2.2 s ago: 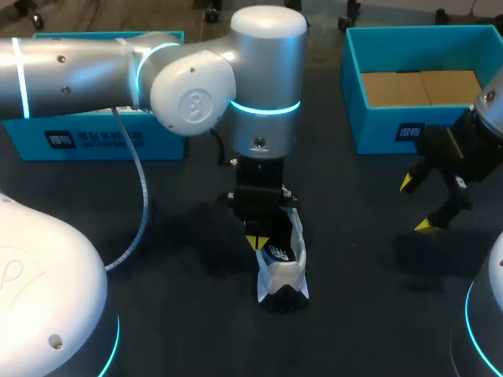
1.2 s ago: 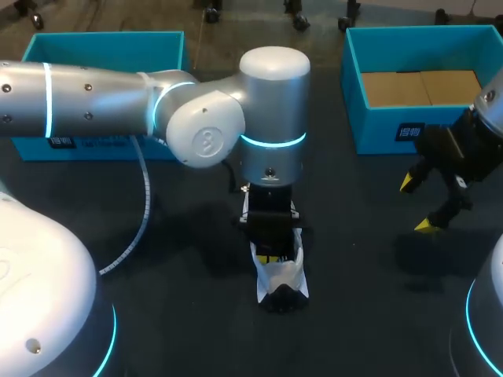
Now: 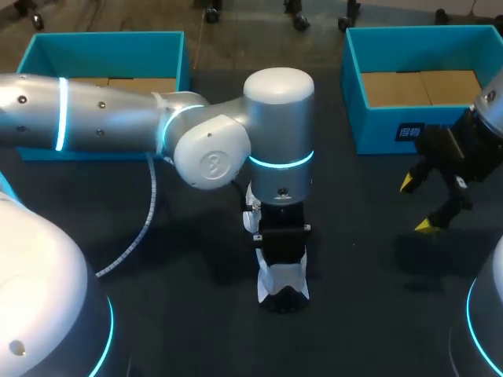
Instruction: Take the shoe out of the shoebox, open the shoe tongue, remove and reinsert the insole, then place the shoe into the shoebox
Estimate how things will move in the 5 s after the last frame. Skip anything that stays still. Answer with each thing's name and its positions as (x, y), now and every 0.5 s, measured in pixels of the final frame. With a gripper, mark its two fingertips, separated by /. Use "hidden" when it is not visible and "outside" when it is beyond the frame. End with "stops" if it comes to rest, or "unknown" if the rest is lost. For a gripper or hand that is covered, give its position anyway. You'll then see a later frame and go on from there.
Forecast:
robot's left gripper: (283, 277)/(282, 278) (282, 272)/(281, 272) (286, 261)/(285, 261) (282, 248)/(280, 249) (293, 235)/(261, 244) (302, 235)/(260, 245) (299, 223)/(257, 233) (297, 194)/(256, 206) (279, 180)/(257, 186) (281, 219)/(266, 222) (282, 222)/(267, 225)

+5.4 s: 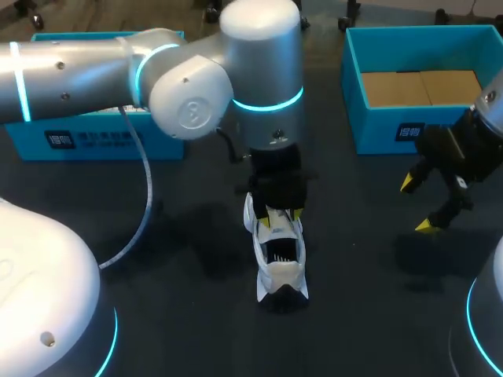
white and beige sneaker: (277, 243) (277, 243) (277, 243) (277, 243) (277, 243) (277, 243) (276, 241) (278, 235) (275, 194) (249, 125) (226, 89)
robot's left gripper: (291, 218)/(269, 224) (287, 200)/(248, 224) (285, 201)/(258, 237) (274, 223)/(269, 267) (281, 247)/(281, 290) (287, 267)/(292, 309) (285, 281)/(289, 300) (287, 288)/(289, 296) (285, 255)/(286, 262) (246, 178)/(246, 184) (231, 151)/(231, 157)

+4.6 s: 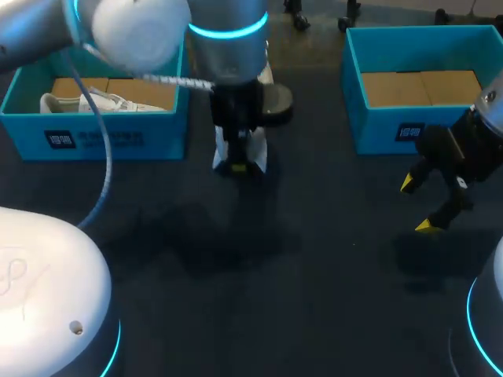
white and beige sneaker: (243, 110) (215, 79) (173, 42) (153, 21) (104, 6) (101, 8) (104, 9) (108, 9) (99, 12) (100, 29) (103, 49)
robot's left gripper: (241, 164)/(241, 170) (224, 141)/(223, 147) (154, 72)/(153, 76) (139, 54)/(138, 58) (88, 32)/(86, 36) (69, 34)/(65, 37) (62, 30)/(57, 32) (50, 26)/(43, 27) (36, 18)/(29, 18) (39, 29)/(32, 28) (46, 51)/(39, 50)

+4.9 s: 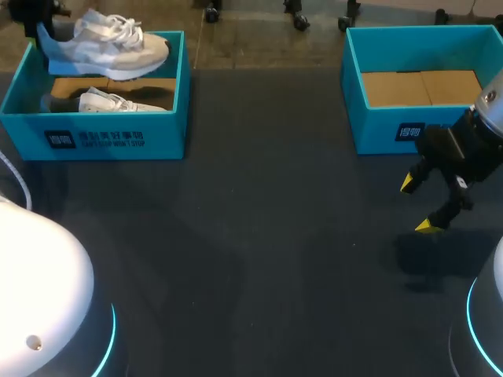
white and beige sneaker: (102, 48) (106, 56) (112, 64) (117, 71) (119, 77) stops
robot's left gripper: (45, 47)/(38, 46) (48, 56)/(41, 55) (55, 65)/(49, 64) (64, 71)/(58, 71) (67, 80)/(61, 79) (78, 77)/(52, 76) (84, 57)/(50, 56) (72, 62)/(35, 61) (70, 74)/(32, 73) (65, 95)/(26, 93) (69, 107)/(31, 106)

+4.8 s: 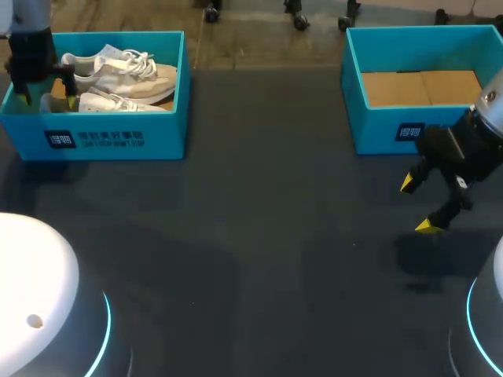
white sneaker with black logo: (106, 118) (106, 118) (106, 118) (108, 115) (100, 102) (88, 80) (102, 89) (134, 119) (166, 149) (204, 183) (237, 213)
robot's left gripper: (69, 105)/(31, 104) (70, 115)/(34, 115) (66, 124)/(41, 123) (53, 125)/(46, 124) (44, 113)/(37, 113) (26, 86)/(19, 85) (15, 74)/(6, 73) (39, 95)/(30, 94) (87, 148)/(79, 147) (132, 187)/(124, 185) (161, 209)/(153, 208)

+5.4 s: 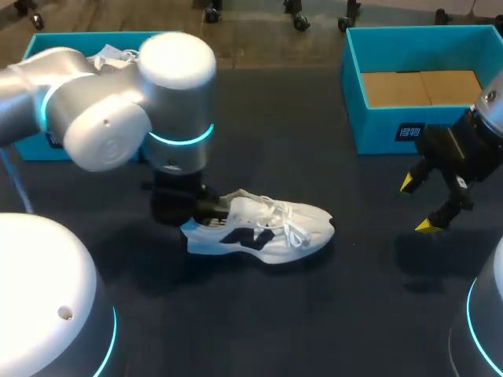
white sneaker with black logo: (258, 229) (267, 239) stops
robot's left gripper: (184, 223)/(176, 222) (196, 233)/(189, 232) (206, 224)/(178, 221) (194, 201)/(150, 211) (176, 180)/(135, 201) (169, 173)/(136, 199) (161, 178)/(139, 210) (156, 194)/(143, 227) (162, 204)/(151, 235) (183, 209)/(175, 240) (198, 215)/(192, 247)

